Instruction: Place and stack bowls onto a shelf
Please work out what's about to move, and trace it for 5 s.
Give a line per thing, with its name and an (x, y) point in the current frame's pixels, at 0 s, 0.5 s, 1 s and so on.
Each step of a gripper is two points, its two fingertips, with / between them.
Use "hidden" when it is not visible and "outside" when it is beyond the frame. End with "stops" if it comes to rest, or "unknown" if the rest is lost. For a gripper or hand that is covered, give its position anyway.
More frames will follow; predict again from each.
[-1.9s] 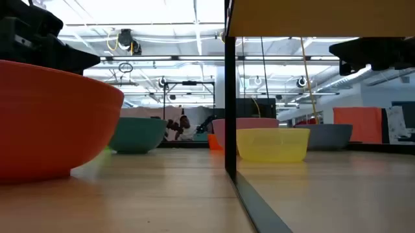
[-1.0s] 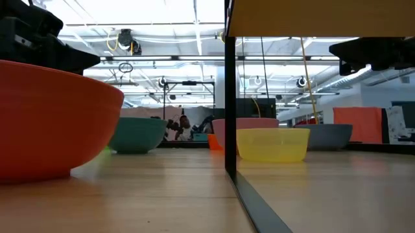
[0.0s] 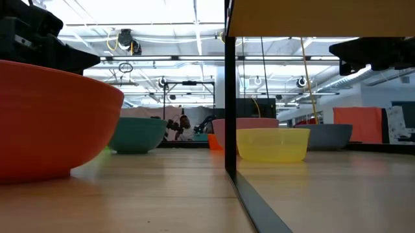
robot's right gripper: (331, 59)/(331, 59) (331, 59)/(331, 59) (331, 59)/(331, 59) (323, 52)/(323, 52) (304, 17)/(304, 17) outside (290, 49)/(290, 49) (299, 83)/(300, 82) (311, 100)/(315, 98) (322, 121)/(327, 116) (324, 130)/(327, 125)

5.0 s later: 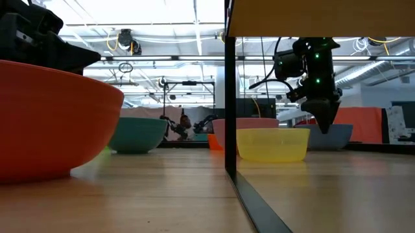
gray bowl: (323, 137) (334, 111) (345, 85) (357, 60) hidden hidden hidden hidden hidden hidden hidden
robot's right gripper: (324, 130)/(327, 125) (330, 127)/(330, 126) (325, 88)/(325, 88) (346, 39)/(346, 39) outside outside outside stops

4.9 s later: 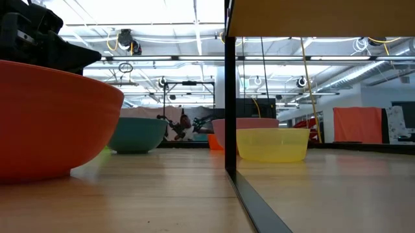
robot's left gripper: (100, 56)/(99, 55) (100, 56)/(99, 55) (104, 60)/(103, 58) (101, 49)/(100, 46) (65, 66)/(62, 64) outside outside outside (11, 32)/(10, 32) outside outside

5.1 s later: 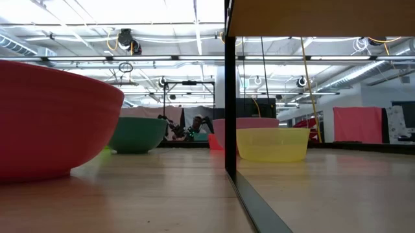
pink bowl: (246, 136) (246, 136) (246, 136) (246, 136) (246, 136) (246, 136) (246, 136) (246, 136) (246, 136) (253, 131) (278, 105)
robot's left gripper: outside outside outside outside outside outside (190, 2)/outside (170, 18)/(167, 14) (166, 7)/(162, 1) outside outside
robot's right gripper: outside outside outside outside outside (250, 11)/(252, 17) (250, 81)/(250, 84) (253, 112)/(252, 113) (261, 119)/(258, 119) (261, 131)/(261, 131) (271, 96)/(271, 96)

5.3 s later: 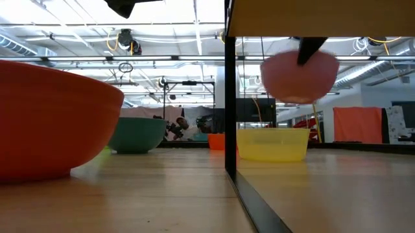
pink bowl: (300, 76) (335, 27) hidden hidden hidden hidden hidden hidden hidden hidden hidden
robot's right gripper: (297, 63)/(296, 63) outside outside outside outside stops

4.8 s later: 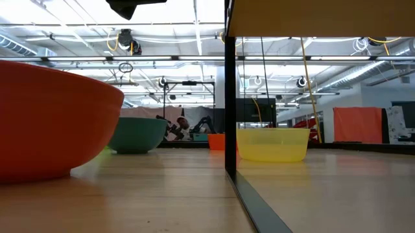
robot's left gripper: outside outside outside (176, 23)/(175, 19) (167, 79)/(168, 77) (112, 105)/(114, 106) (92, 116)/(99, 119) (92, 125)/(99, 129) (91, 134)/(96, 138) (95, 137)/(95, 137) (97, 124)/(98, 124)

